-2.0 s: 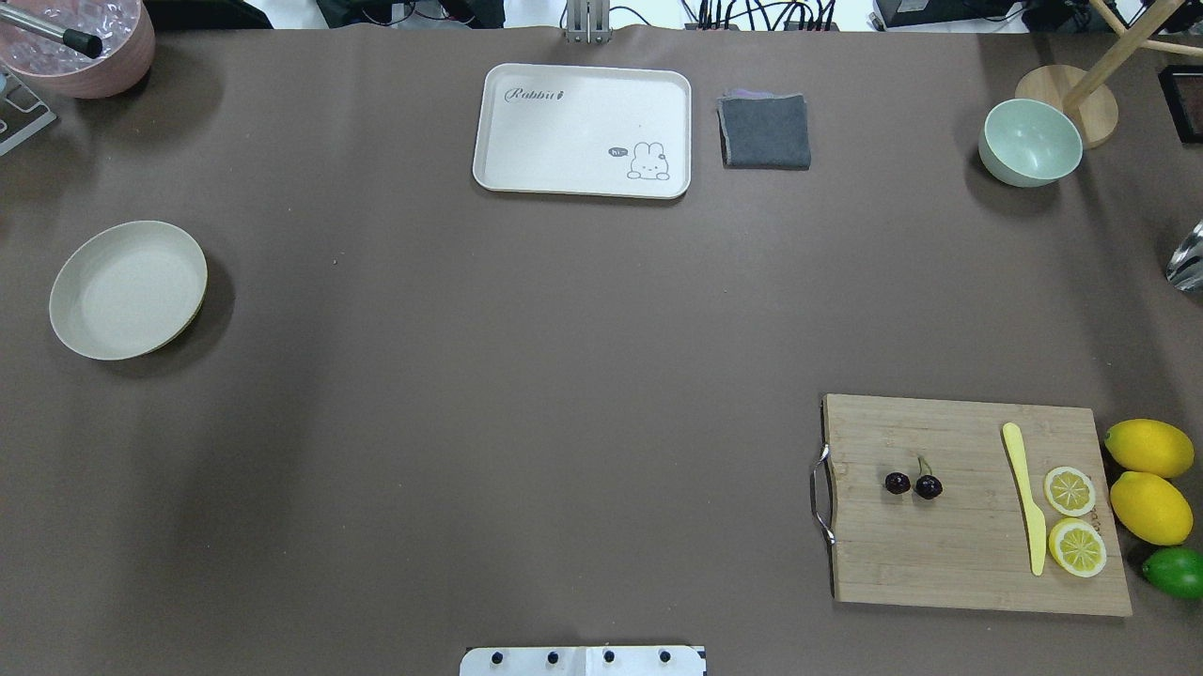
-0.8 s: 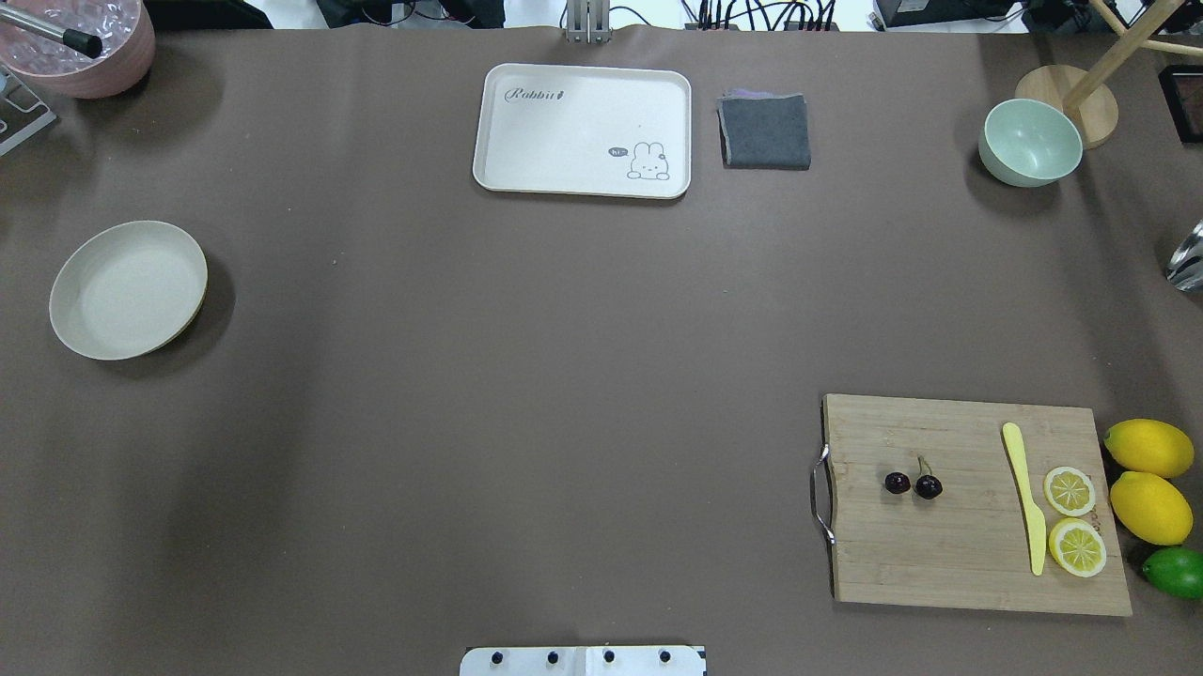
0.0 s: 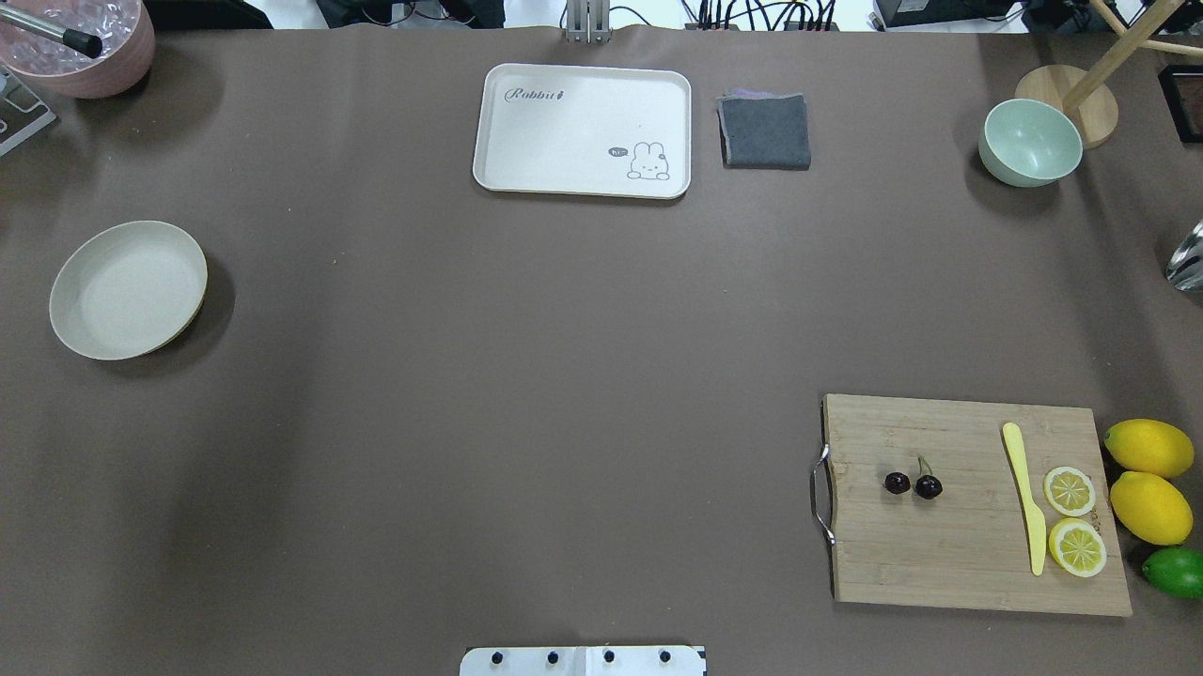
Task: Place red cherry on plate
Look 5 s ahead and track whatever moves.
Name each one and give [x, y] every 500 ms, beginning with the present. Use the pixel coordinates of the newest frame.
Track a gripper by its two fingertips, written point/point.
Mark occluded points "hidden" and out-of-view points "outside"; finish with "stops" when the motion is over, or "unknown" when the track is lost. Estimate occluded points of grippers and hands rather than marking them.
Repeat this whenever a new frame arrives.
round cream plate: [128, 289] [128, 289] [128, 289] [128, 289] [128, 289] [128, 289] [128, 289] [128, 289] [128, 289] [127, 280] [124, 253]
robot's left gripper: outside outside outside outside outside outside [26, 251]/[83, 266] [36, 273]/[89, 286] [45, 275]/[91, 286] [65, 276]/[91, 282] [70, 265]/[77, 266]

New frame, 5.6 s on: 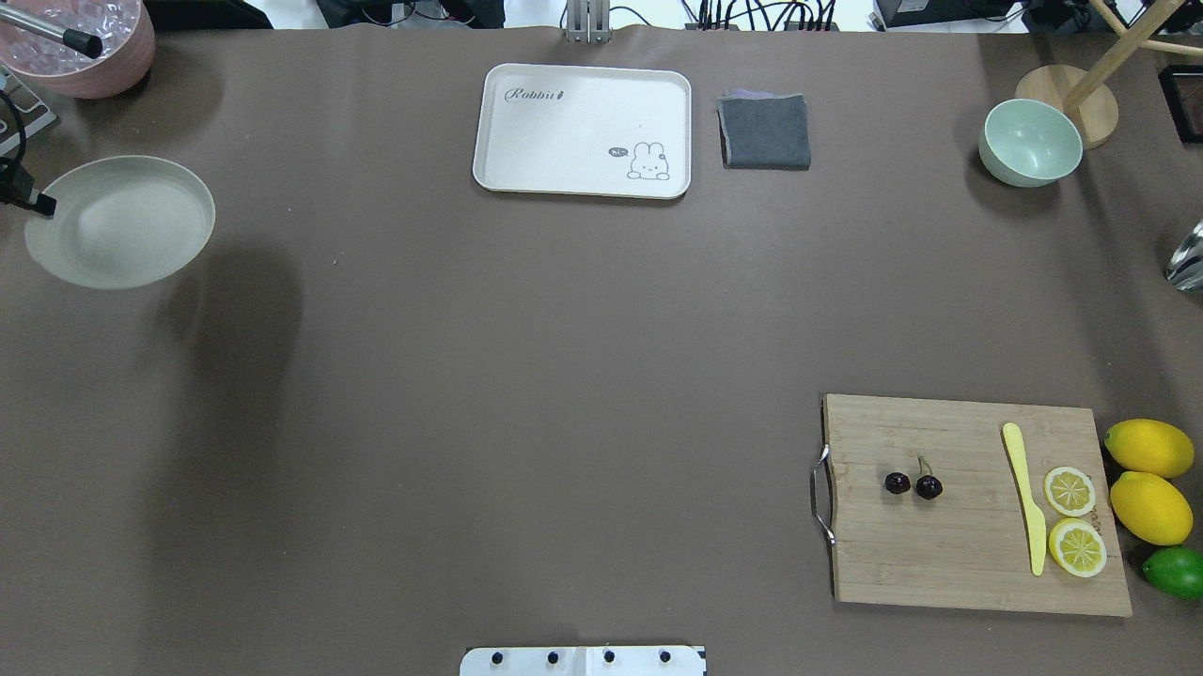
round cream plate: [120, 222] [292, 195] [486, 269] [585, 337] [592, 355] stops
robot's left gripper: [61, 189]/[63, 188] [212, 186]/[215, 185] [417, 280]/[421, 279] [511, 347]/[514, 346] [516, 365]/[519, 364] [509, 361]/[518, 358] [463, 339]/[521, 319] [405, 269]/[468, 260] [387, 260]/[450, 256] stops
robot's right gripper: outside outside outside outside outside [1040, 238]/[1115, 252] [940, 307]/[1014, 318] [896, 394]/[966, 395] [902, 448]/[971, 438] [881, 481]/[949, 471] [888, 486]/[946, 477]

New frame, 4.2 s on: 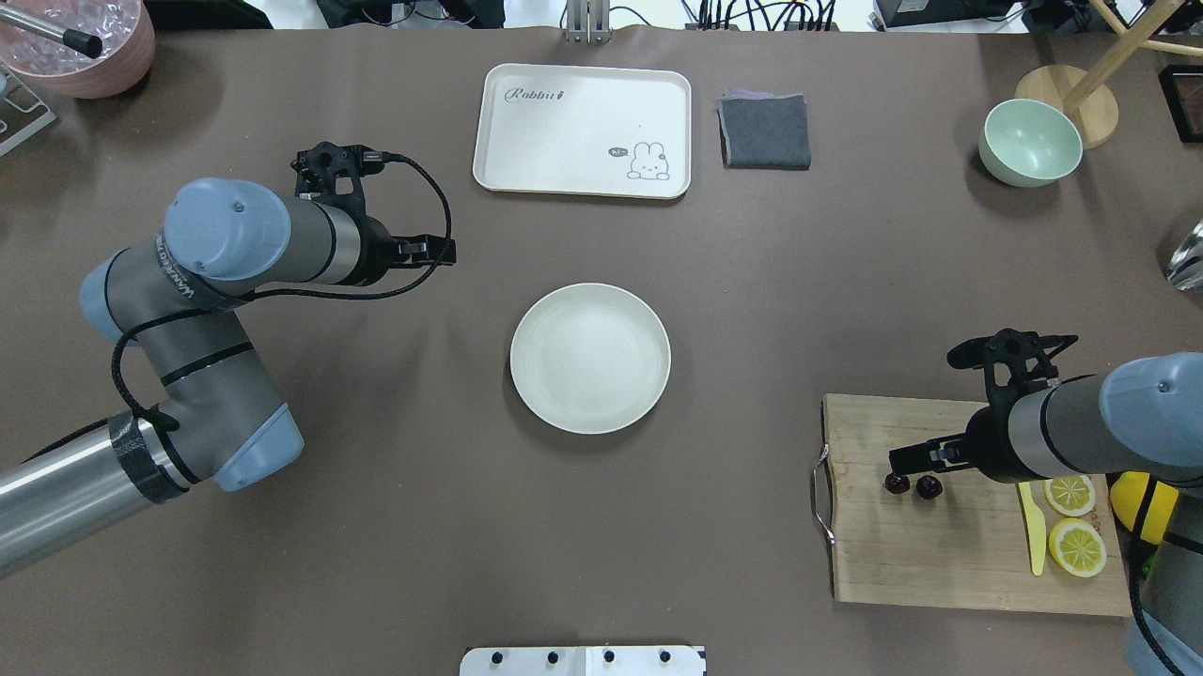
pair of dark red cherries: [914, 483] [920, 489] [927, 495] [910, 474] [837, 434] [752, 397] [656, 375] [608, 365] [590, 368] stops
robot's left gripper: [386, 260]/[449, 256] [386, 259]/[449, 255] [386, 259]/[449, 255] [386, 259]/[450, 255] [386, 259]/[449, 255] [359, 241]/[422, 235] [213, 181]/[279, 188] outside/[66, 170] outside outside outside
robot's right gripper: [896, 462]/[964, 452] [879, 486]/[946, 476] [895, 482]/[938, 476] [908, 458]/[924, 456] [871, 425]/[886, 423] [737, 377]/[755, 376] [638, 351]/[655, 350] [596, 344]/[612, 343] [559, 338]/[596, 338] [576, 266]/[651, 271] [856, 202]/[938, 198]

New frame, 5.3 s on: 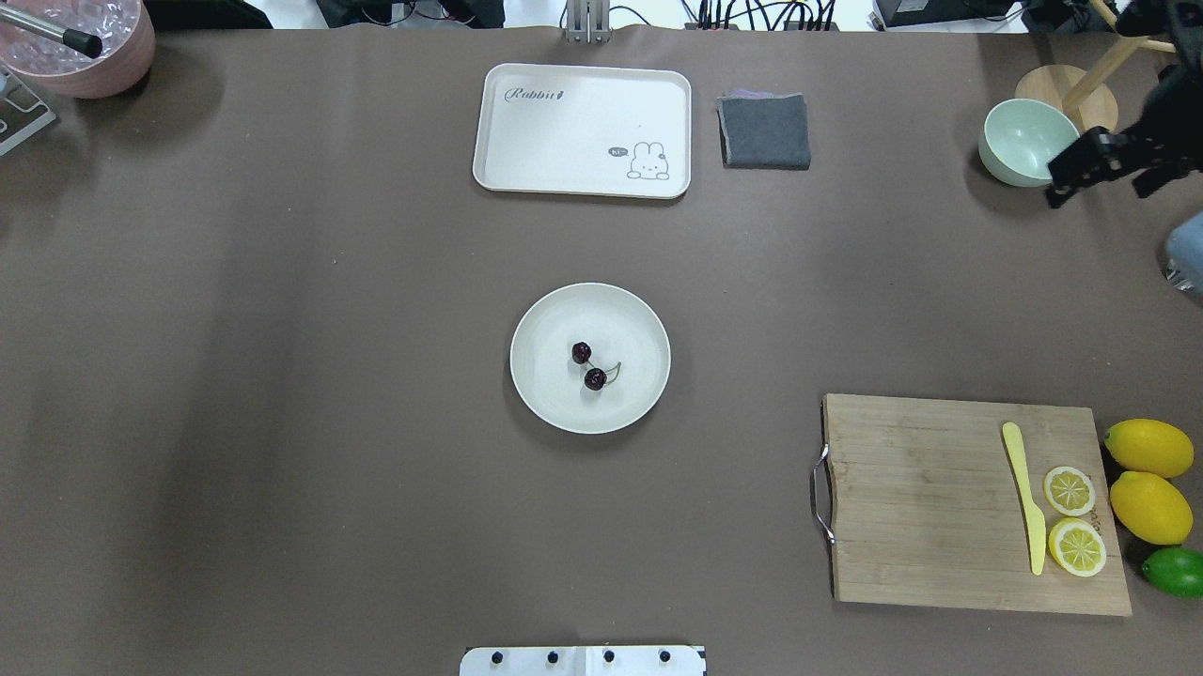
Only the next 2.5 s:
robot's right gripper: [1047, 200]/[1130, 190] outside outside stops

